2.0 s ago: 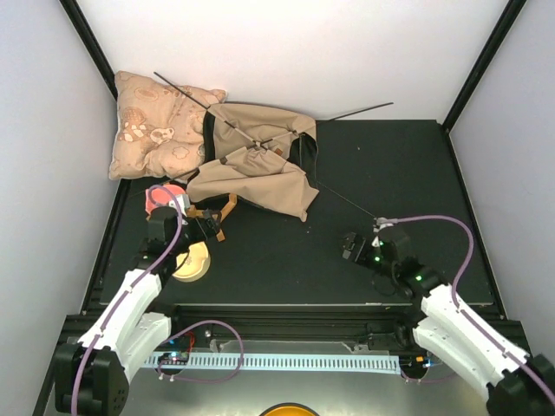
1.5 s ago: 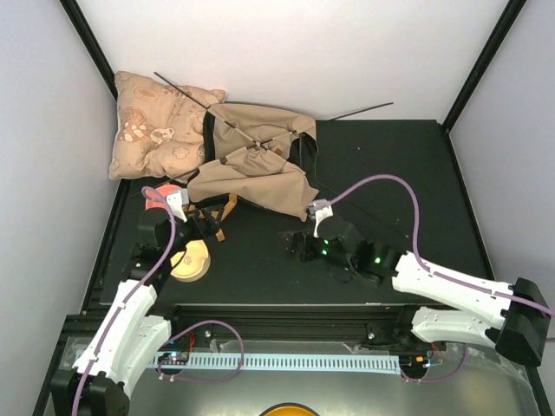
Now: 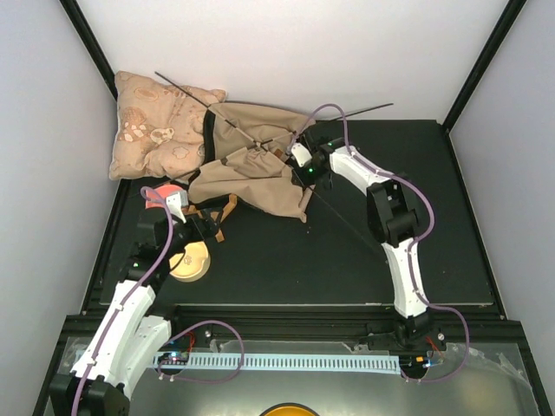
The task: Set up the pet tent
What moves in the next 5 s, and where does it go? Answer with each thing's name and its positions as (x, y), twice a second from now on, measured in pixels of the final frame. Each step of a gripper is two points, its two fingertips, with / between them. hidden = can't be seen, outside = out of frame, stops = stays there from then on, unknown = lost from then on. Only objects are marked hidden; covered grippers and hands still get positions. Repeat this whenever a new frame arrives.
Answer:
tan fabric pet tent with poles: (257, 159) (263, 141) (277, 156) (267, 184) (255, 190) (250, 196) (248, 199) (231, 188) (213, 176) (197, 164) (196, 154)
left gripper: (221, 210)/(220, 229) (221, 201)/(215, 221) (224, 199)/(222, 208) (249, 205)/(248, 210) (268, 206)/(267, 212) (270, 186)/(267, 193) (275, 198)/(270, 205) (265, 194)/(262, 200) (255, 189)/(253, 195) (245, 184)/(245, 189) (245, 180)/(245, 185)
right gripper: (295, 183)/(290, 166) (321, 180)/(317, 167) (331, 198)/(326, 187) (317, 219)/(310, 208) (304, 229)/(297, 217) (300, 240)/(293, 223) (296, 247)/(292, 231) (295, 248)/(289, 234) (293, 250)/(286, 237) (292, 252)/(284, 240) (292, 259)/(286, 248)

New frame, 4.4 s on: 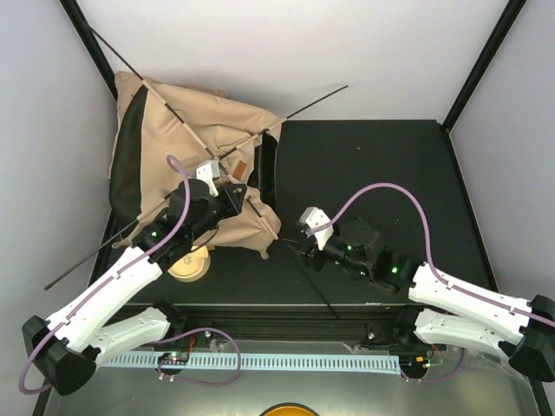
tan fabric pet tent with poles: (197, 166) (196, 155) (192, 150) (184, 155) (185, 153) (210, 176) (229, 182) (237, 177) stops
left gripper: (245, 185)/(245, 190) (245, 180)/(245, 185) (240, 175)/(241, 180) (239, 174)/(239, 179) (238, 170)/(239, 175) (254, 183)/(254, 189) (268, 193)/(268, 198) (279, 202)/(279, 208) (284, 199)/(284, 205) (282, 199)/(282, 205) (266, 199)/(266, 205)
right gripper: (292, 251)/(284, 239) (292, 258)/(286, 247) (296, 279)/(293, 272) (297, 288)/(296, 281) (300, 284)/(297, 278) (299, 265)/(297, 257) (310, 254)/(307, 243) (306, 253)/(304, 242) (302, 252)/(301, 241) stops

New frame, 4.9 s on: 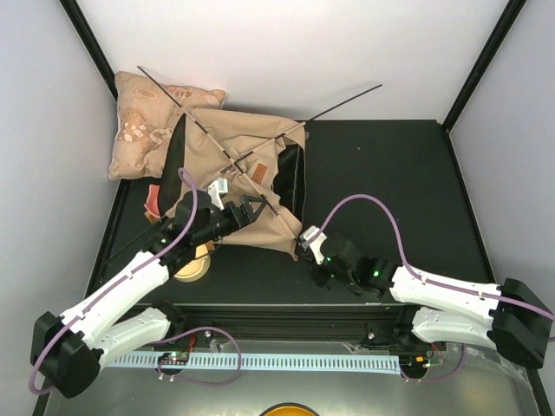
tan fabric pet tent with poles: (234, 179) (234, 180) (232, 180) (232, 182) (232, 181) (231, 181) (230, 179) (221, 173) (206, 167) (199, 159) (200, 154)
left gripper: (265, 198)/(265, 205) (278, 201)/(277, 207) (286, 201)/(286, 207) (287, 200)/(287, 206) (289, 200)/(288, 208) (283, 204)/(281, 212) (272, 207)/(269, 216) (267, 203)/(266, 212) (264, 208)/(263, 215) (264, 205)/(264, 211) (265, 202)/(265, 209)
right gripper: (301, 254)/(299, 243) (300, 254)/(298, 243) (296, 254)/(294, 244) (294, 255)/(293, 245) (293, 256)/(291, 245) (291, 256)/(290, 246) (290, 259)/(289, 248) (289, 259)/(293, 251) (294, 254)/(302, 245) (298, 252)/(307, 242) (297, 252)/(306, 243)

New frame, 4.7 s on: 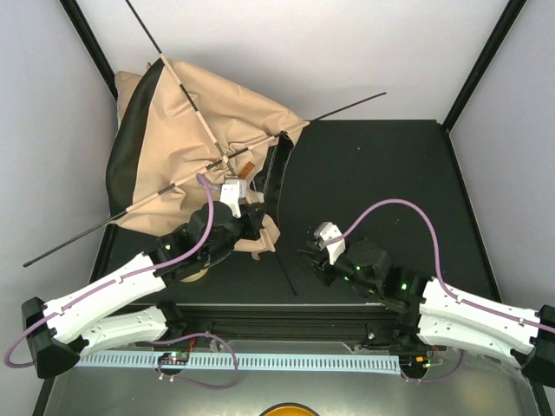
tan fabric pet tent with poles: (199, 156) (201, 152) (200, 149) (197, 150) (196, 151) (197, 151) (197, 151) (190, 153) (186, 155) (190, 158) (192, 161)
left gripper: (265, 203)/(265, 210) (265, 202)/(265, 209) (266, 200)/(266, 207) (267, 201)/(267, 208) (268, 201)/(268, 207) (268, 200)/(268, 206) (269, 199)/(269, 205) (266, 196)/(267, 202) (265, 195)/(266, 201) (268, 195)/(269, 201) (271, 195)/(272, 201)
right gripper: (298, 251)/(307, 242) (296, 253)/(306, 244) (293, 256)/(303, 246) (290, 256)/(301, 246) (290, 262)/(296, 253) (290, 271)/(290, 263) (290, 279)/(285, 272) (289, 277)/(285, 270) (288, 272)/(286, 266) (289, 268)/(287, 262) (290, 268)/(288, 261)

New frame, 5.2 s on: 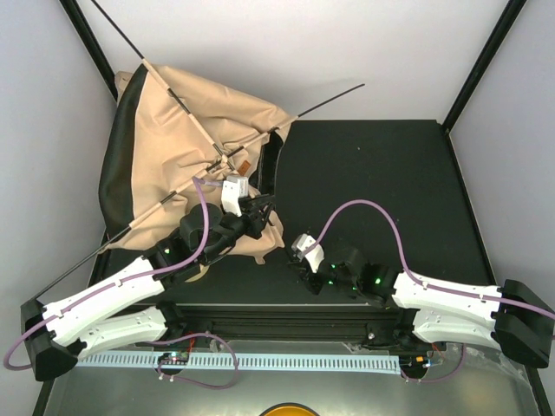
tan fabric pet tent with poles: (193, 162) (201, 161) (203, 159) (201, 165) (202, 156) (202, 148) (197, 148) (197, 148) (199, 147) (199, 147) (204, 147)
right gripper: (290, 268)/(289, 261) (290, 266)/(288, 259) (290, 265)/(288, 258) (290, 264)/(289, 257) (291, 263)/(295, 254) (292, 263)/(301, 251) stops

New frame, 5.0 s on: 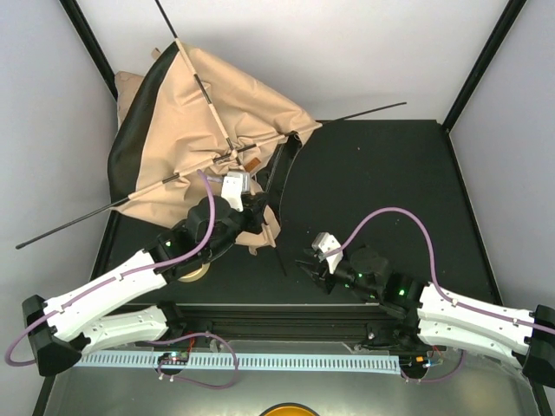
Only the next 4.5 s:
tan fabric pet tent with poles: (205, 146) (210, 140) (213, 138) (214, 139) (215, 144) (210, 147) (200, 147) (195, 145) (192, 143) (191, 141)
left gripper: (266, 192)/(267, 198) (269, 189)/(270, 195) (271, 188)/(271, 194) (272, 190)/(272, 196) (266, 193)/(265, 199) (260, 188)/(260, 193) (256, 179)/(257, 184) (254, 175)/(255, 180) stops
right gripper: (295, 261)/(304, 250) (295, 261)/(304, 250) (296, 261)/(307, 248) (299, 260)/(311, 244) (306, 250)/(319, 235) (304, 251)/(314, 237) (292, 267)/(298, 252) (286, 272)/(291, 257) (281, 274)/(288, 260) (277, 276)/(282, 262)

